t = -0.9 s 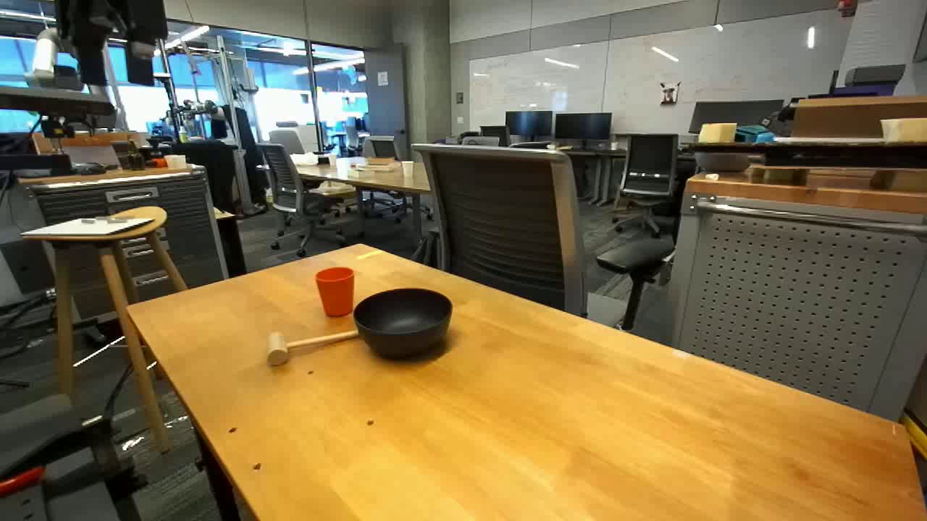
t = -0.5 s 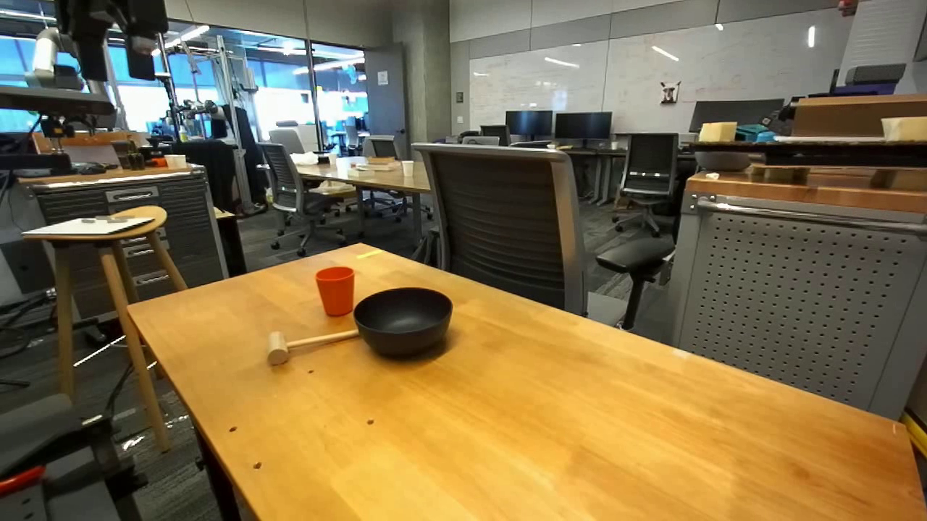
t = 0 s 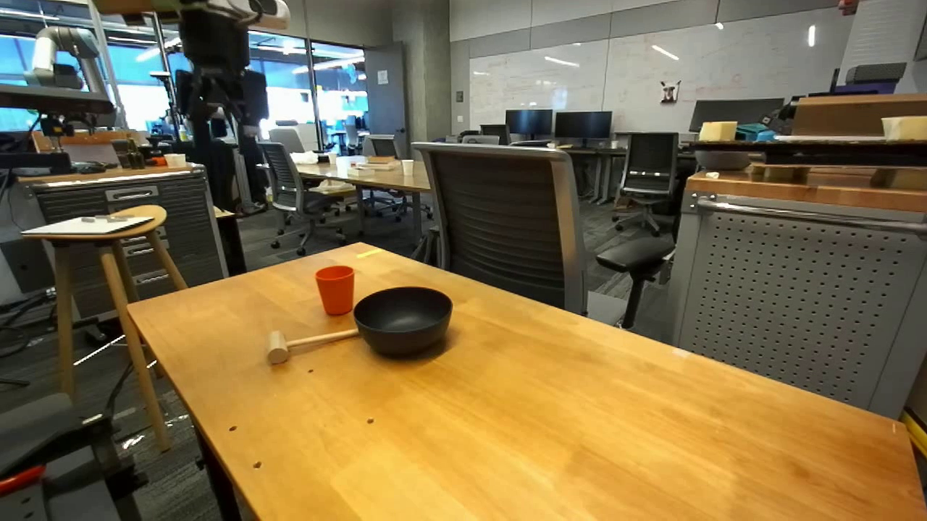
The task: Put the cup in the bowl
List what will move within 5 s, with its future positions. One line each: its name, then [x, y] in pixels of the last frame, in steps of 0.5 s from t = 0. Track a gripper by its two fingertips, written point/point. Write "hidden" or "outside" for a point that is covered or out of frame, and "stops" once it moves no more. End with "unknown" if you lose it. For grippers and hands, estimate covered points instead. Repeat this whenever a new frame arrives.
orange cup: [336, 291] [336, 291] [336, 291] [336, 291] [336, 291] [332, 290] [335, 267] [359, 241] [380, 234] [389, 274] [397, 314]
gripper: [248, 155]/[206, 151] [322, 218]/[285, 213] [360, 245]/[326, 241] [361, 266]/[328, 261] [350, 284]/[321, 279] [345, 290]/[335, 289] [344, 274]/[342, 274] [378, 204]/[376, 204] [377, 233]/[375, 232] [384, 293]/[383, 292] [393, 315]/[389, 306]

